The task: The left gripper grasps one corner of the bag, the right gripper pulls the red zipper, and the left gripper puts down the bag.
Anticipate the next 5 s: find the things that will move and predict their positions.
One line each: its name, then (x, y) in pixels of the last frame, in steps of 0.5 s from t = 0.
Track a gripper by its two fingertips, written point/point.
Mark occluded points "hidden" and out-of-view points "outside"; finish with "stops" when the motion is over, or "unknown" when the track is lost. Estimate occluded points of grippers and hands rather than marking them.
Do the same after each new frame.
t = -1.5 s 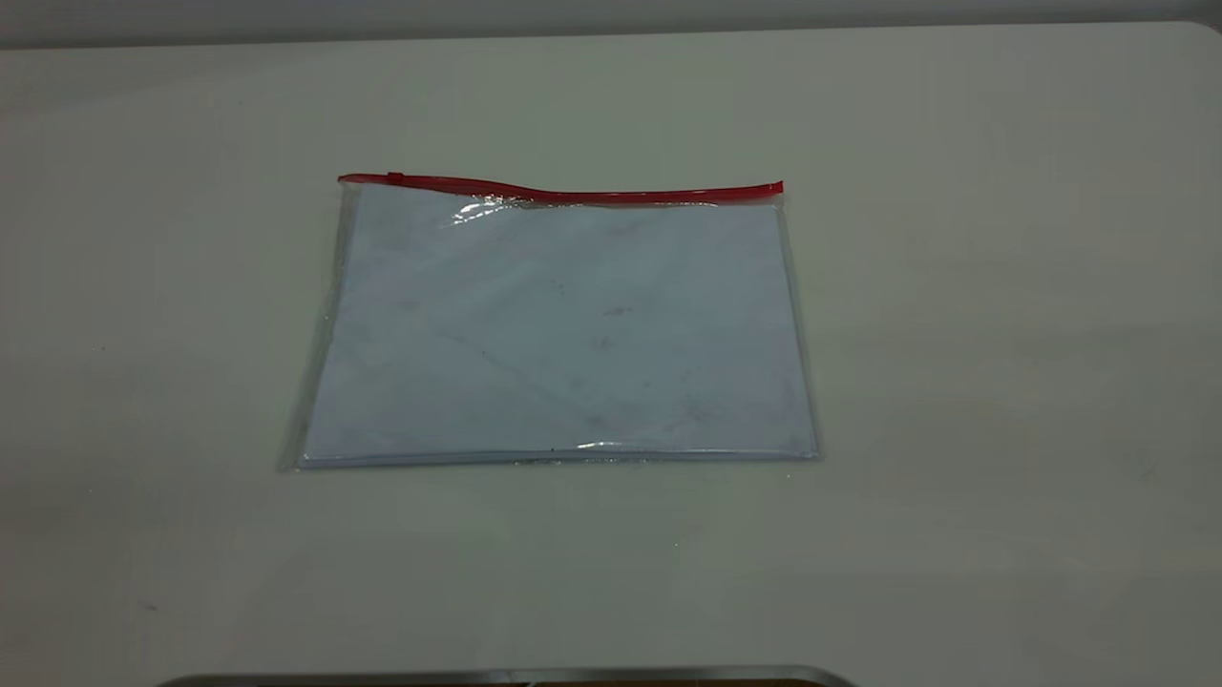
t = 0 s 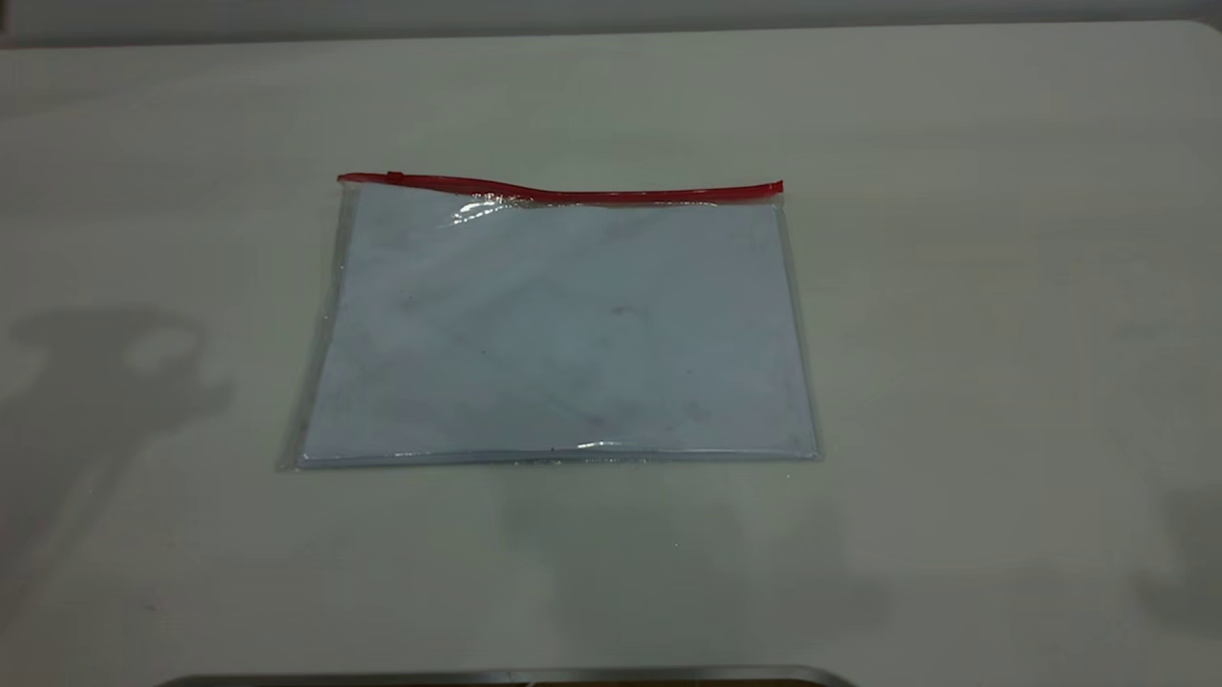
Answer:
clear plastic bag with red zipper: (559, 324) (559, 324) (559, 324) (559, 324) (559, 324) (590, 332) (636, 343) (675, 355) (691, 365) (701, 367) (713, 365)
robot's left gripper: outside (119, 113)/(201, 93) (257, 134)/(319, 110) (292, 206)/(350, 187) (340, 239)/(392, 218) (400, 225)/(407, 223) (489, 140)/(490, 144) (575, 177)/(573, 182) (598, 175)/(597, 179) (607, 172)/(607, 176) (622, 156)/(621, 161)
robot's right gripper: outside outside (1058, 48)/(1131, 29) (993, 105)/(1061, 80) (993, 104)/(1061, 79) (993, 84)/(1062, 58) (894, 82)/(947, 53) (723, 71)/(755, 55) (644, 139)/(677, 114) (624, 114)/(654, 94) (633, 105)/(646, 97)

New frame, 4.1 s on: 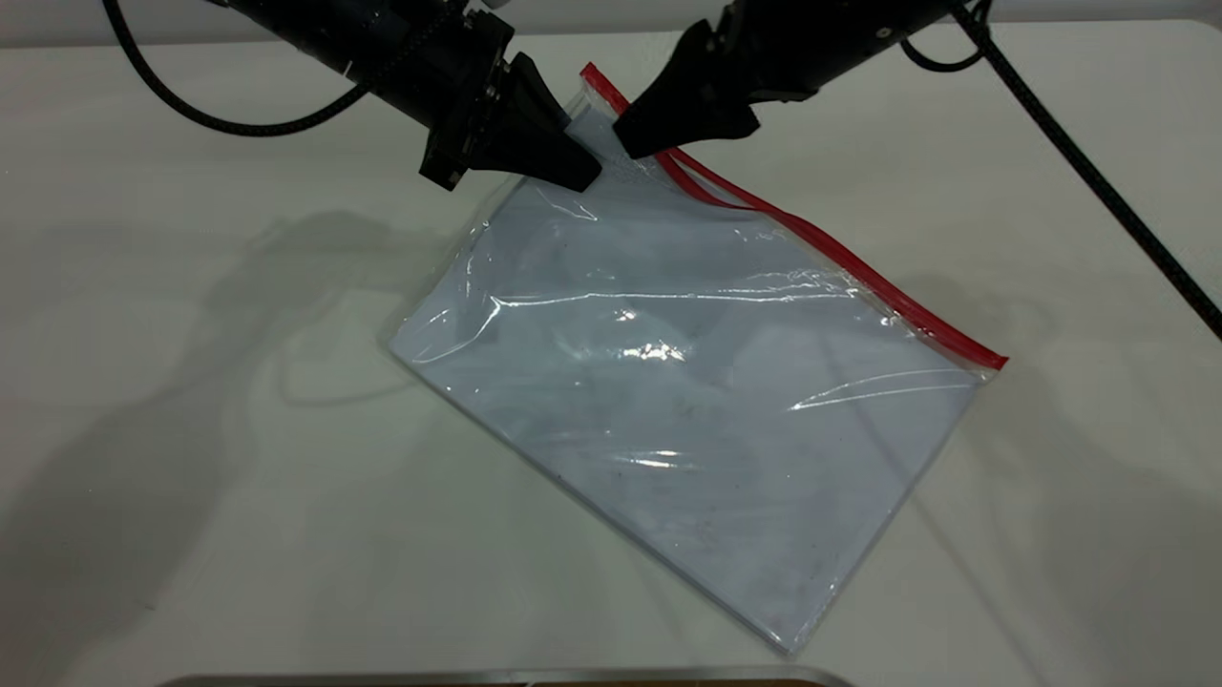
clear plastic bag with red zipper: (691, 365) (704, 368) (716, 365) (715, 373) (715, 381) (718, 389) (727, 398) (736, 406) stops
robot's left gripper: (598, 174)/(597, 179) (614, 169)/(614, 173) (624, 154)/(624, 158) (629, 157)/(629, 161) (635, 160)/(635, 164) (636, 164)/(636, 169) (639, 147)/(638, 164) (672, 168)/(671, 194) (683, 176)/(683, 181) stops
robot's right gripper: (627, 139)/(661, 114) (629, 110)/(654, 94) (634, 104)/(644, 98) (667, 129)/(669, 128) (686, 147)/(690, 145) (685, 152)/(688, 151) (693, 159)/(695, 158) (690, 162)/(692, 161) (690, 160)/(693, 159) (678, 164)/(701, 153) (690, 157)/(696, 155)

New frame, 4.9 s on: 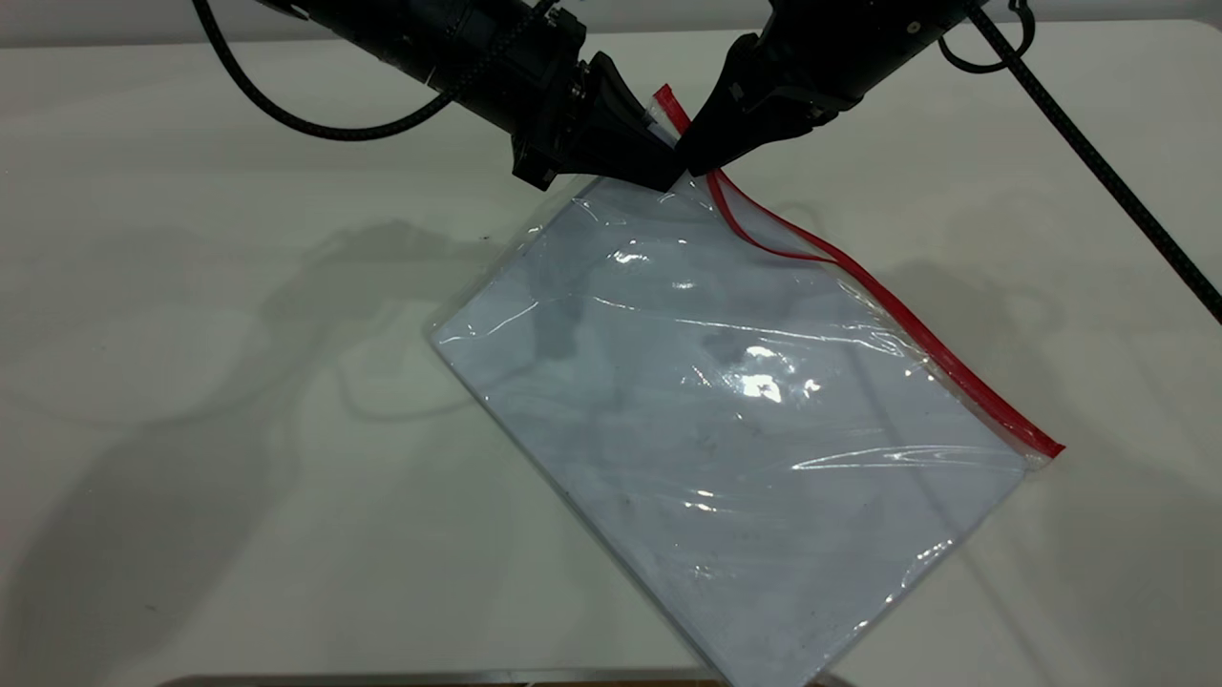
clear plastic bag with red zipper: (739, 406) (744, 405) (747, 405) (734, 392) (686, 368) (653, 350) (664, 346) (674, 342) (682, 339) (682, 336) (681, 324)
robot's left gripper: (684, 172)/(684, 177) (688, 170)/(688, 175) (691, 171)/(691, 175) (666, 156)/(667, 160) (590, 140)/(591, 143) (572, 152)/(573, 155) (594, 138)/(595, 140) (595, 137)/(597, 137) (604, 117)/(606, 117) (608, 113)/(609, 112) (601, 88)/(603, 86)
robot's right gripper: (687, 159)/(697, 154) (707, 151)/(713, 149) (725, 165)/(730, 164) (756, 196)/(761, 193) (862, 265)/(866, 261) (816, 223)/(832, 211) (723, 191)/(750, 164) (721, 197)/(744, 174) (726, 199)/(746, 178) (750, 194)/(752, 191) (844, 212)/(846, 210)

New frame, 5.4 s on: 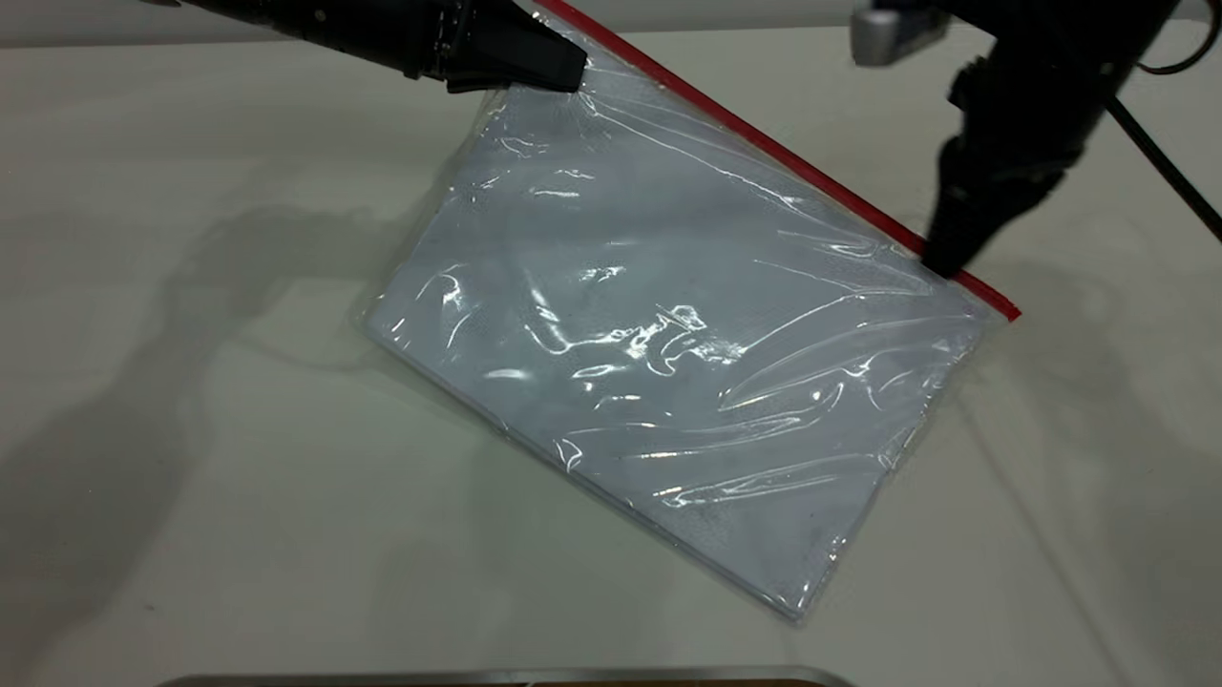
clear plastic bag with red zipper: (680, 313) (670, 333) (660, 353) (655, 365) stops
robot's left gripper: (580, 79)/(582, 77) (563, 106)/(565, 105) (536, 120)/(555, 123) outside outside outside outside outside outside outside outside
robot's right gripper: (946, 267)/(948, 265) (1000, 272)/(1004, 268) (928, 214)/(979, 183) outside outside outside outside outside outside stops

